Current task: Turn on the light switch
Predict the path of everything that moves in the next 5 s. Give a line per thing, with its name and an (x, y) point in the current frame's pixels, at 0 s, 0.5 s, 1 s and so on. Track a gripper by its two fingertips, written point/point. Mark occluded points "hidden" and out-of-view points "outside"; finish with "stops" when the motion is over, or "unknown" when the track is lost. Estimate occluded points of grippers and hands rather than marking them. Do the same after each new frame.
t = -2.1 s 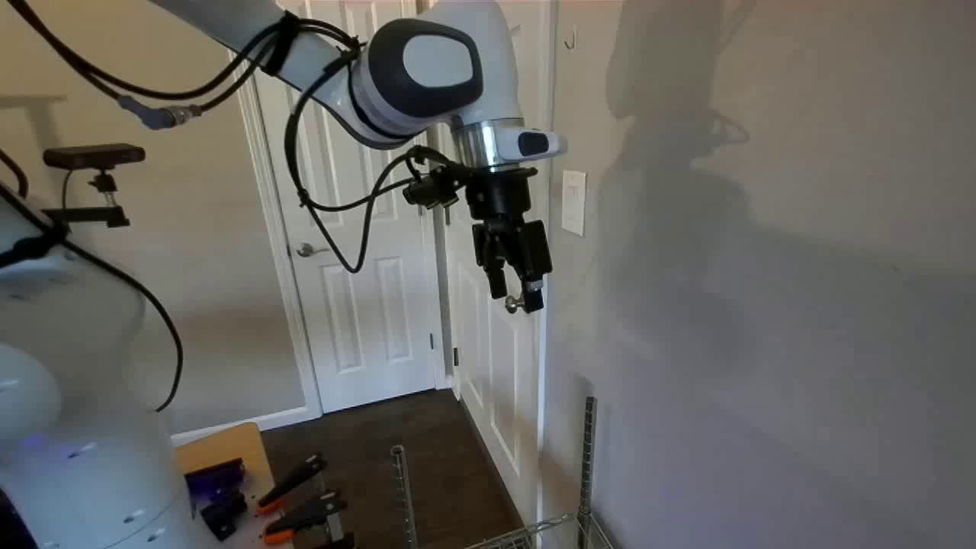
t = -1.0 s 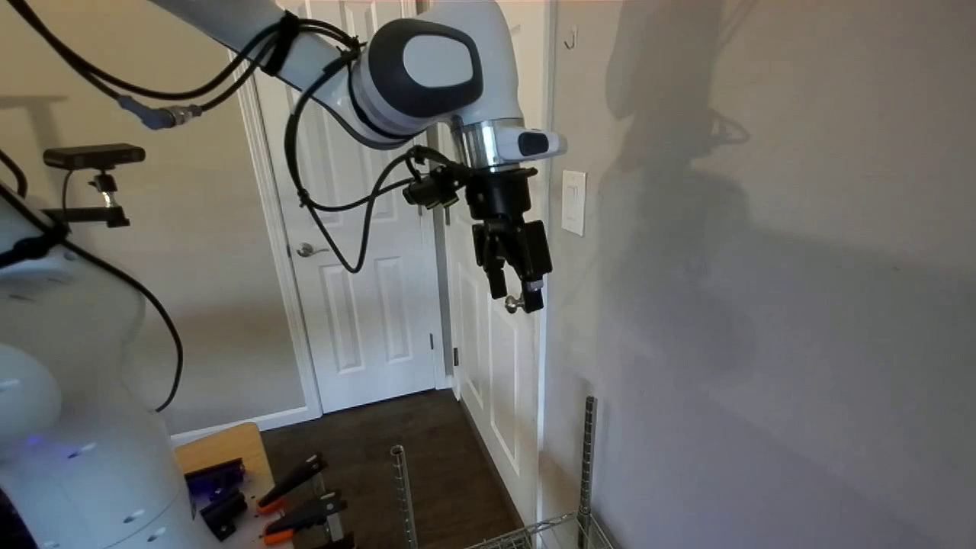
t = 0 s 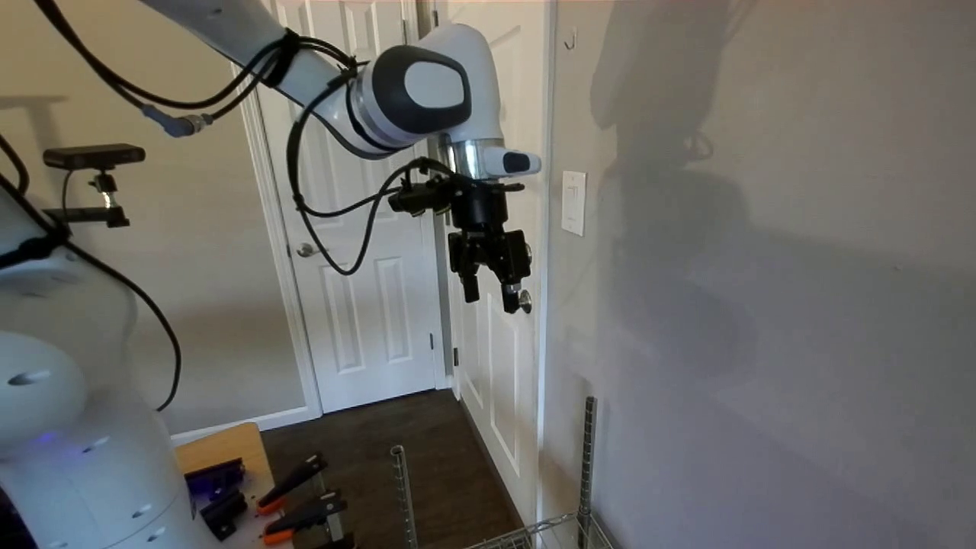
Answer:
gripper: (511, 310)/(475, 302) (506, 307)/(474, 296) (520, 308)/(492, 296) (530, 307)/(504, 296) (519, 312)/(496, 298) (517, 311)/(495, 298) (527, 300)/(503, 287) (553, 298)/(528, 285) (541, 281)/(519, 268) (532, 250)/(513, 239) (525, 259)/(509, 247)

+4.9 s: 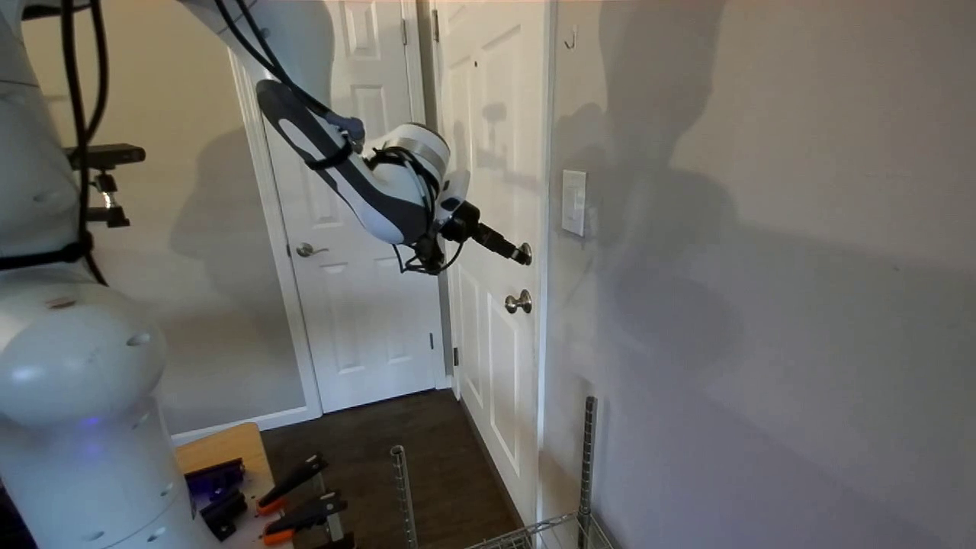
gripper: (526, 259)/(509, 248) (524, 248)/(510, 234) (525, 241)/(511, 228) (530, 234)/(516, 221) (548, 209)/(535, 199) (565, 206)/(551, 196) (582, 201)/(568, 192) (585, 201)/(570, 193) (598, 198)/(582, 191) (568, 219)/(557, 207) (494, 236)/(490, 219)

